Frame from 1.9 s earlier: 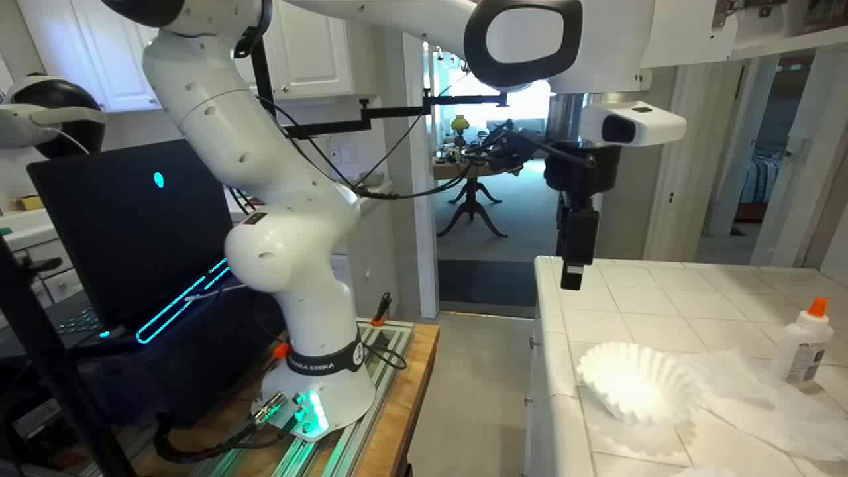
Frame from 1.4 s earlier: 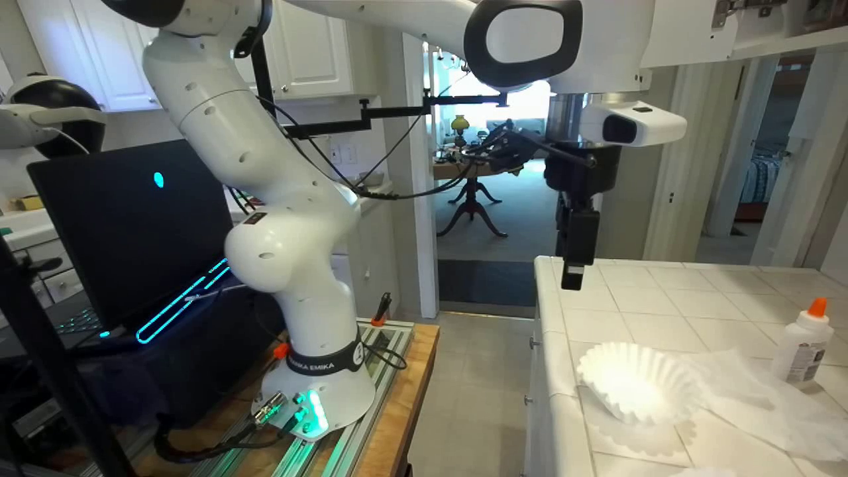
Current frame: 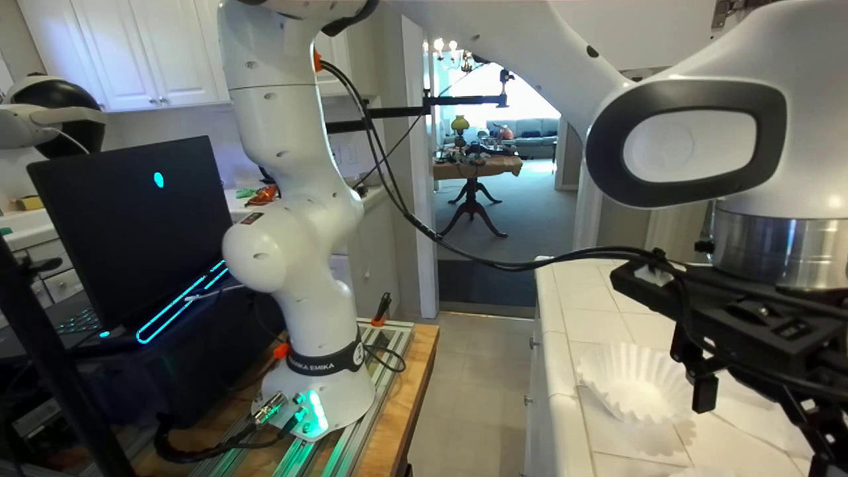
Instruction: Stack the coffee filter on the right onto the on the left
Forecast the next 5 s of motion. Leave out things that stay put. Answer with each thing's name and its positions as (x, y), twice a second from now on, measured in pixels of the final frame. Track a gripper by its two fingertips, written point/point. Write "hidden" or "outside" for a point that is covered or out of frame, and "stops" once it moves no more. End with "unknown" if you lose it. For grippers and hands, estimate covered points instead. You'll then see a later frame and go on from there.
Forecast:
white coffee filter: (713, 474) (713, 474) (713, 474) (713, 474) (713, 474) (713, 474) hidden (799, 466) (786, 435) (748, 399) (718, 372)
gripper: outside/(707, 413) outside/(716, 426) outside/(695, 436) outside/(698, 449) outside/(699, 465) outside outside (756, 464)/(755, 463) (729, 387)/(728, 387) (686, 346)/(685, 346) (652, 328)/(652, 328)

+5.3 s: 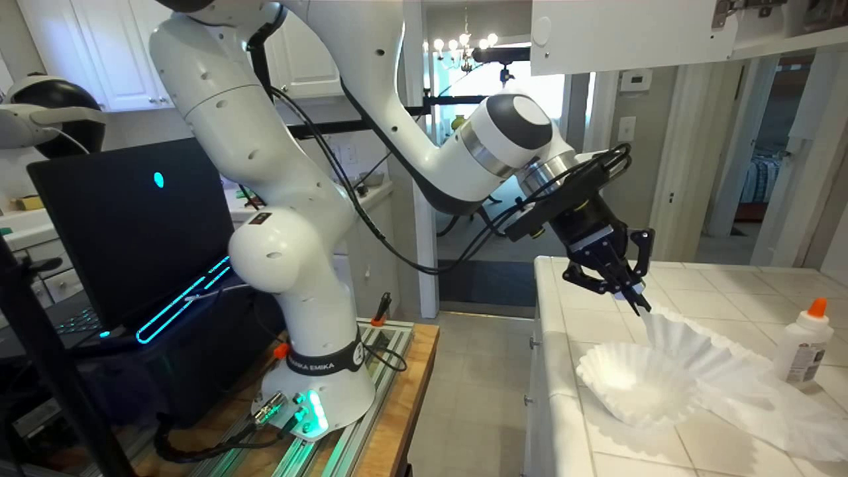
white coffee filter: (704, 356) (694, 352) (678, 355) (659, 365) (651, 372) (657, 377) (667, 386) (662, 390) stops
white coffee filter: (639, 383) (639, 383) (639, 383) (639, 383) (639, 383) (639, 384) (649, 390) stops
gripper: (646, 311)/(645, 311) (639, 301)/(638, 301) (627, 315)/(626, 315) (613, 323)/(612, 323) (595, 337)/(594, 337) (613, 333)/(613, 333) (630, 354)/(629, 354) (636, 363)/(609, 370) (647, 331)/(588, 343) (593, 299)/(533, 293) (548, 273)/(504, 258)

